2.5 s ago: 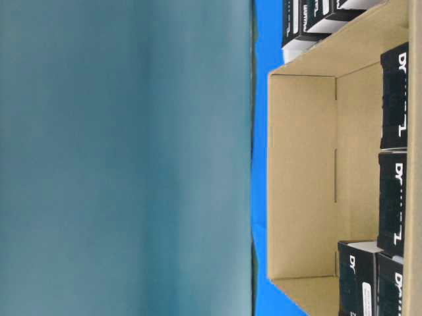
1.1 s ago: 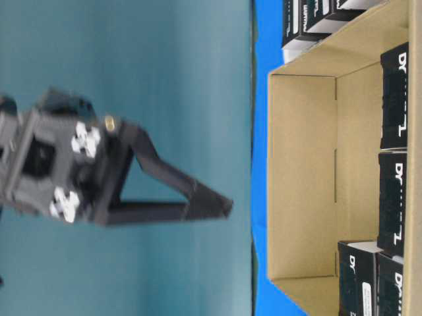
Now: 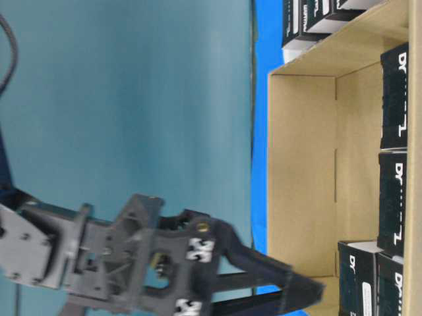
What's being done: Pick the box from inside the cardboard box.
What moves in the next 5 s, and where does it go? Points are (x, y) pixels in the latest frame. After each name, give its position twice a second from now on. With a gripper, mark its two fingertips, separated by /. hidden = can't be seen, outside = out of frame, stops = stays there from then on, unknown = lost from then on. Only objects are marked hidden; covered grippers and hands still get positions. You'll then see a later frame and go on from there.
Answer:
small black and white Dynamixel box: (368, 280) (368, 280) (366, 280) (358, 276) (352, 273) (355, 275) (356, 275) (274, 240) (161, 148) (148, 1) hidden
black robot gripper: (323, 292)/(316, 287) (350, 292)/(338, 283) (371, 292)/(355, 279) (368, 285)/(352, 273) (370, 281)/(353, 269) (392, 288)/(370, 274) (401, 292)/(378, 278) (299, 244)/(288, 237) (185, 203)/(181, 200) outside outside

